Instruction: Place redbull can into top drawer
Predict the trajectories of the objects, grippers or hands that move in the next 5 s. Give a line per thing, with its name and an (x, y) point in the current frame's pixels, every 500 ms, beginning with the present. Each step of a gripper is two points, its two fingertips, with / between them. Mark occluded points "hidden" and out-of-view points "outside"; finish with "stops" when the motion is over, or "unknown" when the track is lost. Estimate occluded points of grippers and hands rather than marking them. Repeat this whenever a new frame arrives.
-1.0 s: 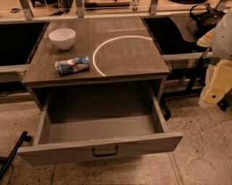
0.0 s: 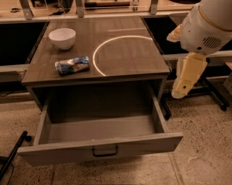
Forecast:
robot gripper: (177, 96)/(169, 39) (149, 94)/(138, 41) (131, 89)/(120, 40) (120, 84)/(109, 38) (108, 79)/(98, 36) (97, 80)/(88, 41) (90, 81)/(80, 46) (85, 79)/(78, 51) (82, 75)/(76, 56) (83, 73)/(78, 58) (84, 70)/(79, 60)

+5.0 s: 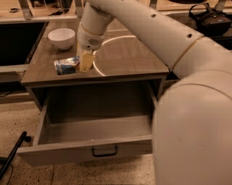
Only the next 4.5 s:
Red Bull can: (73, 65) (76, 77) (77, 85) (78, 92) (79, 103) (84, 111) (88, 115) (92, 118) (97, 121) (96, 123)
robot gripper: (84, 70)/(79, 60) (85, 84)/(81, 71) (86, 92)/(82, 79) (87, 99)/(83, 86) (87, 110)/(84, 97) (90, 119)/(88, 106) (94, 123)/(92, 111) (96, 126)/(95, 113) (98, 126)/(97, 115) (98, 130)/(99, 110)

